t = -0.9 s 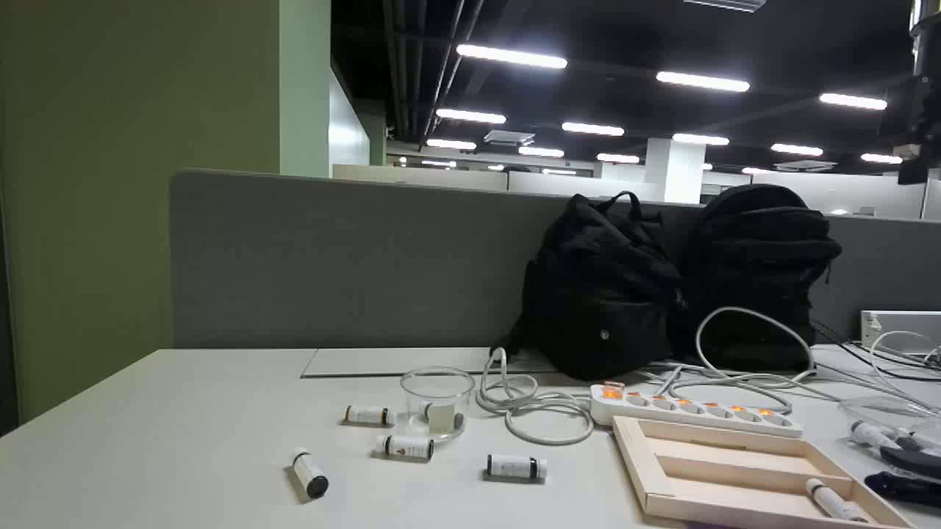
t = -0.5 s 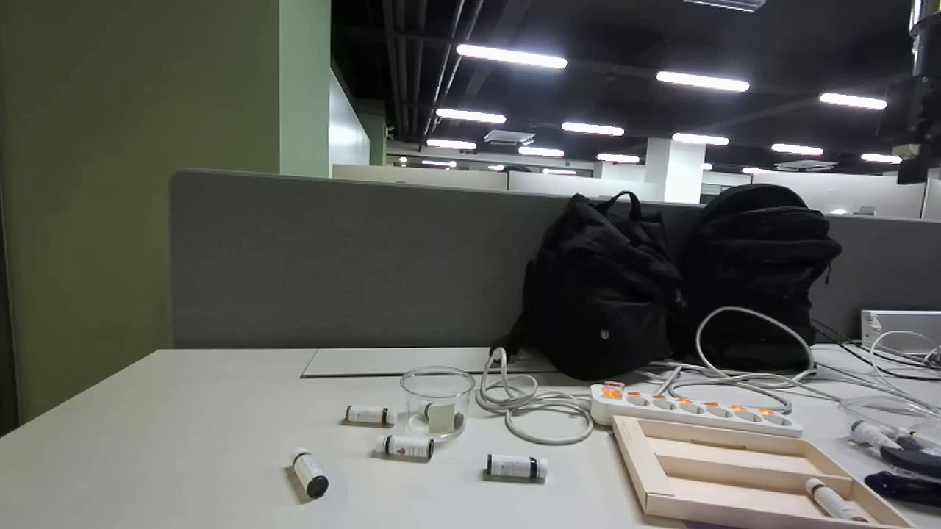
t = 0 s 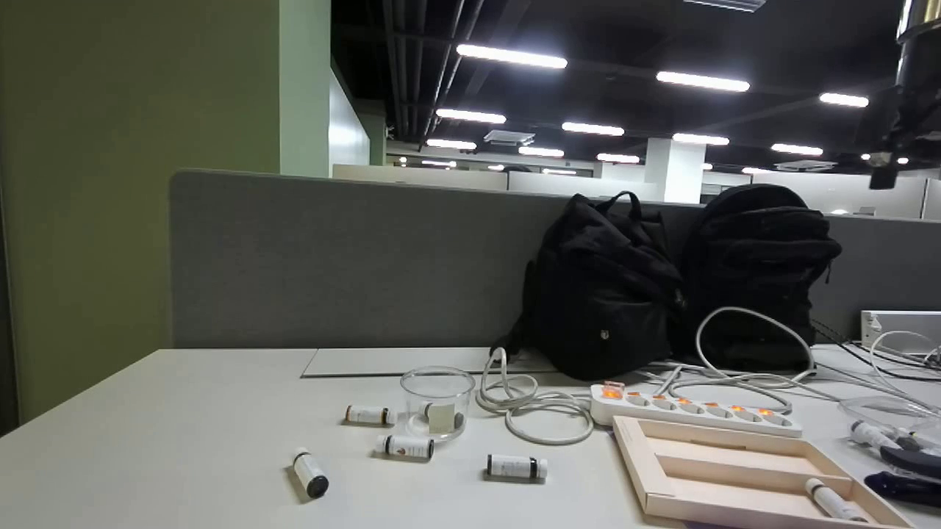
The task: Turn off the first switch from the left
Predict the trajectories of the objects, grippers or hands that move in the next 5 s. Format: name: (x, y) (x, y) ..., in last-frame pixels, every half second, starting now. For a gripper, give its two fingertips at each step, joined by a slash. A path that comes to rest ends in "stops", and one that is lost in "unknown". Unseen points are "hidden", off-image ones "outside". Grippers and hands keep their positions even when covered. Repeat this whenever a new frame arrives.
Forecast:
black robot gripper: outside (745, 250)/(823, 266) (749, 246)/(826, 263) (760, 296)/(806, 305) (773, 372)/(789, 375) (767, 400)/(776, 402) (761, 405)/(770, 407) stops

